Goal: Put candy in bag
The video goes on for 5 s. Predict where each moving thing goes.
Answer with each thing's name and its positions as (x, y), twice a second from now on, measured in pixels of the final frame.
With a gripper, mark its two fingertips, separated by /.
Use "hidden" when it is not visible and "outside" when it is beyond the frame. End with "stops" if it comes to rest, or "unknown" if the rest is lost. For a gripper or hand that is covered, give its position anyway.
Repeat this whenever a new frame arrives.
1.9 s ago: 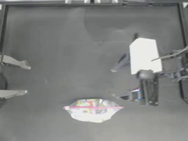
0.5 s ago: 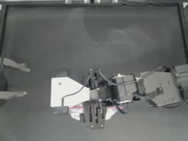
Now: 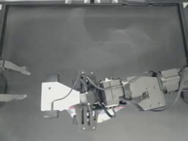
right gripper: (68, 91)/(68, 114) (66, 93)/(67, 116) (64, 95)/(66, 117) (64, 97)/(66, 117) (65, 100)/(66, 115) (65, 102)/(67, 113) (66, 104)/(67, 112) (67, 105)/(67, 111) (67, 106)/(68, 110) stops

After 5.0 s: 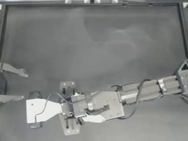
left gripper: (28, 76)/(24, 97) (28, 76)/(24, 97) (28, 77)/(24, 97) (28, 77)/(24, 97) (30, 78)/(27, 98) (33, 79)/(29, 99) (40, 81)/(36, 101) (50, 87)/(46, 106) (59, 90)/(56, 110) (73, 93)/(71, 113) (78, 95)/(75, 112)
right gripper: (67, 107)/(68, 109) (67, 107)/(68, 109) (67, 107)/(67, 109) (68, 107)/(68, 108) (71, 106)/(71, 108) (74, 105)/(74, 107) (77, 104)/(77, 106) (79, 104)/(79, 105) (81, 103)/(82, 105) (83, 103)/(83, 105) (83, 103)/(84, 104)

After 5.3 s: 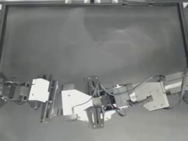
left gripper: (80, 97)/(78, 112) (81, 97)/(79, 109) (81, 99)/(79, 109) (80, 100)/(79, 108) (80, 101)/(79, 107) (80, 103)/(80, 105) stops
right gripper: (83, 103)/(84, 104) (83, 103)/(84, 104) (84, 103)/(84, 104) (84, 103)/(84, 104) (84, 103)/(84, 105) (84, 104)/(84, 105) (86, 104)/(86, 106) (88, 104)/(88, 105) (92, 103)/(92, 104) (97, 102)/(97, 104) (102, 102)/(102, 104)

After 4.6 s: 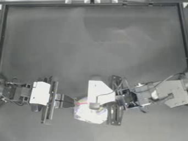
clear zip bag with pink seal: (97, 110) (97, 110) (97, 109) (98, 109) (98, 109) (98, 109) (99, 109) (99, 109) (99, 105) (99, 95) (97, 84)
left gripper: (79, 103)/(79, 104) (79, 103)/(79, 105) (79, 104)/(79, 105) (79, 104)/(79, 105) (79, 104)/(79, 105) (79, 104)/(79, 105) (79, 103)/(79, 105) (78, 102)/(78, 103) (77, 98)/(77, 99) (77, 89)/(77, 91) (77, 78)/(77, 80)
right gripper: (98, 102)/(98, 104) (104, 103)/(104, 104) (109, 103)/(109, 105) (115, 104)/(115, 106) (119, 105)/(119, 106) (124, 106)/(124, 107) (127, 106)/(127, 108) (128, 106)/(128, 108) (127, 102)/(127, 104) (124, 93)/(124, 94) (120, 83)/(120, 84)

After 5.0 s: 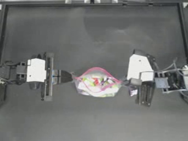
clear zip bag with pink seal: (97, 83) (98, 84) (98, 85) (98, 87) (99, 88) stops
left gripper: (77, 77)/(77, 79) (78, 78)/(78, 79) (79, 79)/(79, 80) (81, 81)/(81, 82) (82, 83)/(82, 84) (83, 84)/(83, 85) stops
right gripper: (120, 82)/(120, 83) (119, 82)/(118, 83) (118, 83)/(117, 84) (117, 85)/(117, 86) (117, 85)/(117, 87) (117, 86)/(116, 87) (116, 86)/(116, 88) (117, 83)/(116, 90) (118, 78)/(117, 92) (121, 74)/(120, 94) (130, 74)/(130, 93)

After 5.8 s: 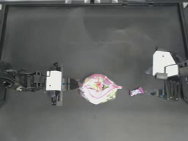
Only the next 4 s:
purple and white wrapped candy: (137, 92) (137, 92) (137, 92) (137, 92) (137, 92) (136, 93) (136, 94) (135, 93) (133, 90)
right gripper: (145, 73)/(145, 93) (139, 77)/(140, 97) (134, 81)/(135, 100) (132, 83)/(133, 101) (132, 85)/(133, 101) (133, 89)/(134, 99) (134, 91)/(135, 98) (134, 90)/(134, 96) (132, 87)/(132, 93)

